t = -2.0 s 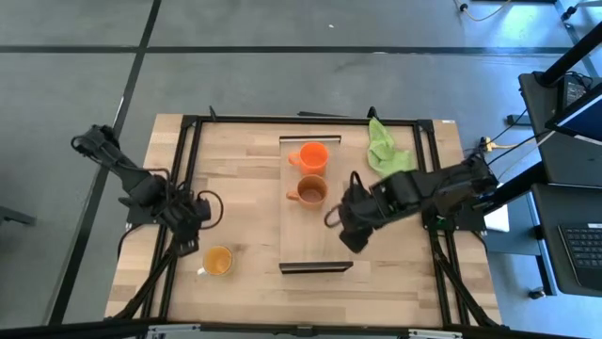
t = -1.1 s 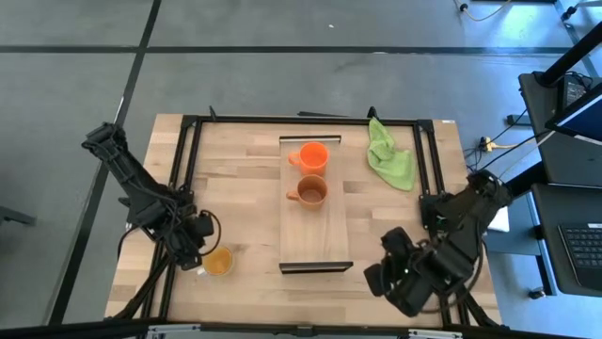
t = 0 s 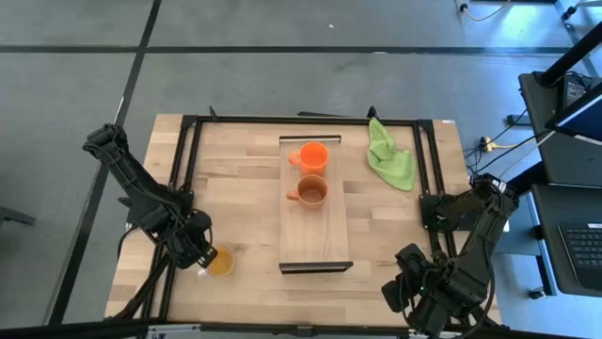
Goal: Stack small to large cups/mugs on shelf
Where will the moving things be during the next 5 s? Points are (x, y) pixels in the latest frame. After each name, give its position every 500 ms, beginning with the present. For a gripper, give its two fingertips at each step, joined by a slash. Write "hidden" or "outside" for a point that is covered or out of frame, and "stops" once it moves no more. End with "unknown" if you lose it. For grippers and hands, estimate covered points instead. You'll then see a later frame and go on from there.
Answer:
yellow mug with white handle: (218, 261) (220, 263) (220, 263) (221, 263) (225, 263) (235, 262) (245, 250) (274, 234) (293, 236) (307, 240) (312, 241)
robot's left gripper: (202, 249)/(206, 253) (202, 255)/(207, 257) (203, 260)/(208, 262) (211, 261)/(216, 263) (217, 257)/(220, 258) (224, 257)/(224, 257) (233, 242)/(233, 242) (259, 222)/(259, 222) (284, 229)/(284, 229) (300, 230)/(300, 230) (299, 230)/(299, 230)
robot's right gripper: (399, 279)/(405, 275) (399, 279)/(405, 275) (398, 278)/(405, 274) (398, 278)/(404, 274) (398, 278)/(404, 274) (398, 278)/(404, 274) (398, 278)/(404, 273) (392, 273)/(398, 268) (368, 244)/(375, 240) (359, 229)/(365, 225) (356, 227)/(356, 226)

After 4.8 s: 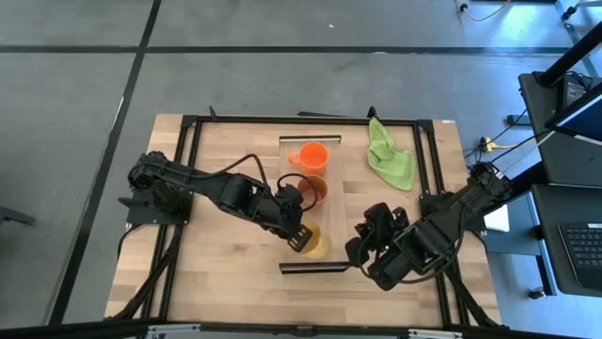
robot's left gripper: (300, 228)/(300, 228) (302, 232)/(302, 232) (302, 226)/(302, 226) (298, 223)/(298, 223) (300, 225)/(300, 226) (300, 225)/(301, 226) (301, 225)/(302, 226) (300, 225)/(303, 228) (305, 222)/(308, 225) (296, 217)/(299, 220) (291, 216)/(294, 220)
robot's right gripper: (355, 229)/(358, 227) (356, 226)/(356, 226) (344, 245)/(344, 245) (335, 248)/(335, 248) (333, 245)/(333, 245) (334, 245)/(334, 245) (334, 245)/(334, 245) (334, 245)/(334, 245) (334, 245)/(334, 245) (336, 241)/(336, 241) (333, 239)/(333, 239)

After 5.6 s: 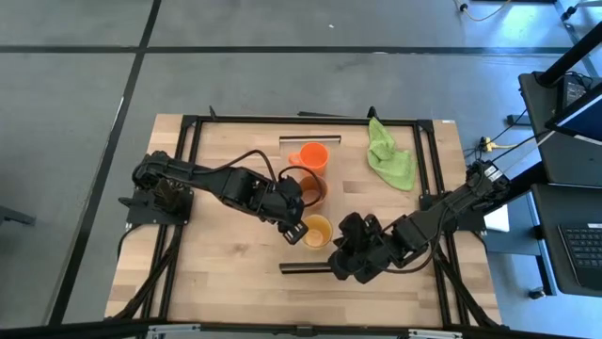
robot's left gripper: (292, 214)/(295, 217) (309, 227)/(309, 232) (267, 205)/(266, 211) (216, 174)/(214, 179) (187, 152)/(184, 155) (186, 171)/(184, 176) (207, 172)/(206, 177) (236, 171)/(236, 174) stops
robot's right gripper: (334, 243)/(334, 243) (330, 236)/(331, 233) (367, 196)/(367, 196) (386, 176)/(386, 175) (398, 184)/(398, 183) (425, 203)/(424, 202) (423, 203)/(422, 202) (394, 206)/(394, 205) (386, 213)/(386, 212) stops

